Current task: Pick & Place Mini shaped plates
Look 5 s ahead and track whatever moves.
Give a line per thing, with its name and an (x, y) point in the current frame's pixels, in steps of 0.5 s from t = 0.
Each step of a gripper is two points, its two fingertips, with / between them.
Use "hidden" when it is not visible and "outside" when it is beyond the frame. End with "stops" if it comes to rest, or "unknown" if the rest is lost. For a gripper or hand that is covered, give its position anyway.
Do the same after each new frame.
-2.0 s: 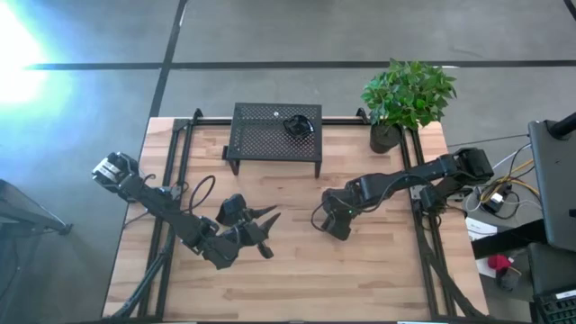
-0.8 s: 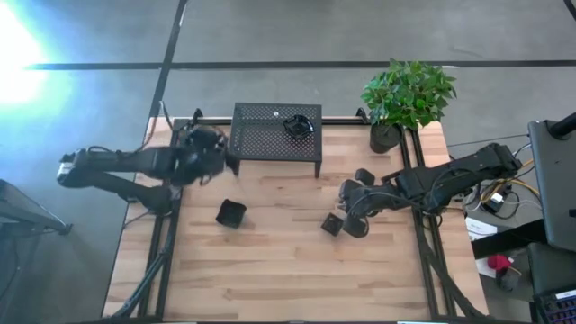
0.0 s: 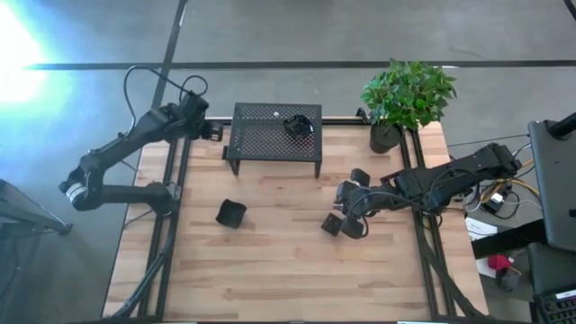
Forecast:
small black square plate: (230, 152) (230, 152) (230, 152) (230, 152) (230, 152) (230, 152) (230, 152) (227, 152) (224, 152) (217, 148) (208, 136)
robot's left gripper: (201, 127)/(207, 128) (208, 141)/(212, 144) (218, 148)/(221, 151) (211, 144)/(214, 148) (218, 142)/(220, 146) (219, 145)/(222, 149) (219, 143)/(222, 146) (220, 144)/(224, 147) (221, 147)/(223, 148) (206, 141)/(206, 141) (199, 128)/(199, 128)

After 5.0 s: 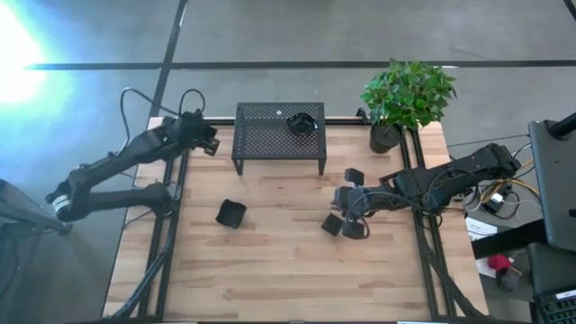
small black square plate: (208, 136) (220, 134) (251, 156) (280, 173) (297, 179) (300, 181) (303, 184) (319, 189) (334, 198) (337, 216) (334, 221)
robot's left gripper: (199, 128)/(199, 128) (212, 129)/(212, 129) (242, 155)/(242, 155) (272, 172)/(272, 172) (292, 179)/(292, 179) (296, 182)/(296, 182) (295, 180)/(297, 183) (286, 184)/(290, 189) (275, 185)/(280, 189) stops
robot's right gripper: (332, 208)/(332, 205) (316, 211)/(315, 202) (305, 202)/(305, 192) (303, 192)/(303, 183) (304, 186)/(305, 177) (306, 179)/(306, 178) (306, 178)/(306, 178) (318, 171)/(318, 171) (339, 193)/(339, 193) (343, 212)/(343, 212) (340, 220)/(340, 220)

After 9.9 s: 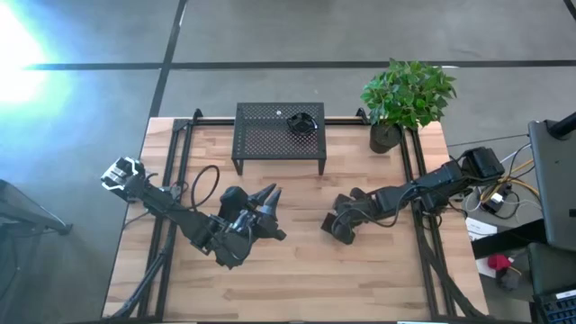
small black square plate: (332, 223) (331, 224) (332, 224) (332, 224) (331, 224) (328, 224) (325, 221) (322, 213) (318, 208) stops
small black square plate: (331, 225) (331, 225) (332, 225) (332, 225) (331, 225) (328, 225) (325, 222) (322, 214) (318, 208) stops
robot's left gripper: (274, 184)/(279, 189) (274, 184)/(279, 189) (274, 184)/(279, 189) (274, 184)/(279, 189) (274, 184)/(279, 189) (274, 184)/(279, 189) (274, 184)/(279, 189) (274, 184)/(279, 189) (274, 185)/(279, 190) (286, 213)/(289, 220) (287, 214)/(290, 220)
robot's right gripper: (336, 220)/(337, 218) (337, 221)/(341, 214) (339, 225)/(342, 218) (336, 226)/(340, 219) (337, 224)/(339, 222) (336, 222)/(336, 222) (327, 217)/(327, 217) (328, 209)/(328, 209) (322, 202)/(322, 202) stops

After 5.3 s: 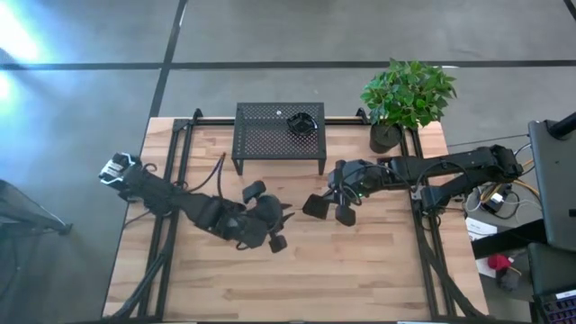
small black square plate: (317, 206) (317, 206) (316, 206) (314, 204) (309, 192) (310, 192) (309, 196) (307, 199) (305, 189) (298, 165) (288, 148)
small black square plate: (317, 207) (317, 207) (316, 207) (314, 205) (309, 193) (310, 193) (309, 197) (307, 199) (305, 190) (298, 165) (288, 149)
robot's left gripper: (290, 206)/(293, 213) (291, 204)/(293, 211) (294, 195)/(300, 204) (296, 196)/(301, 204) (294, 198)/(298, 208) (283, 186)/(288, 195) (292, 184)/(296, 194) (297, 184)/(301, 193) (297, 183)/(301, 193) (288, 174)/(291, 185) (283, 172)/(286, 183)
robot's right gripper: (321, 200)/(321, 200) (321, 200)/(321, 200) (320, 200)/(320, 200) (319, 199)/(319, 199) (315, 184)/(315, 184) (316, 185)/(316, 184) (313, 188)/(313, 188) (311, 191)/(311, 190) (309, 187)/(309, 187) (307, 157)/(308, 157) (291, 139)/(291, 139)

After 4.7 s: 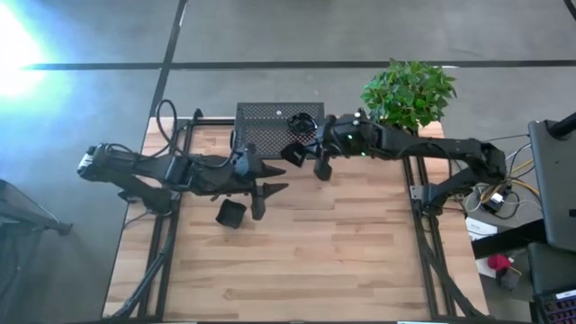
small black square plate: (294, 153) (283, 146) (275, 139) stops
small black square plate: (294, 154) (283, 146) (275, 140) stops
robot's left gripper: (285, 171)/(288, 183) (281, 174)/(284, 185) (280, 174)/(283, 186) (280, 174)/(283, 186) (280, 174)/(283, 186) (280, 174)/(283, 186) (280, 175)/(283, 186) (279, 173)/(282, 185) (263, 182)/(266, 193) (244, 202)/(247, 212) (232, 205)/(238, 213)
robot's right gripper: (302, 149)/(302, 149) (287, 140)/(287, 139) (283, 134)/(283, 134) (286, 135)/(286, 135) (286, 135)/(286, 135) (286, 136)/(287, 134) (283, 134)/(285, 131) (284, 131)/(286, 128) (287, 156)/(288, 153) (293, 193)/(293, 189) (298, 207)/(296, 202)

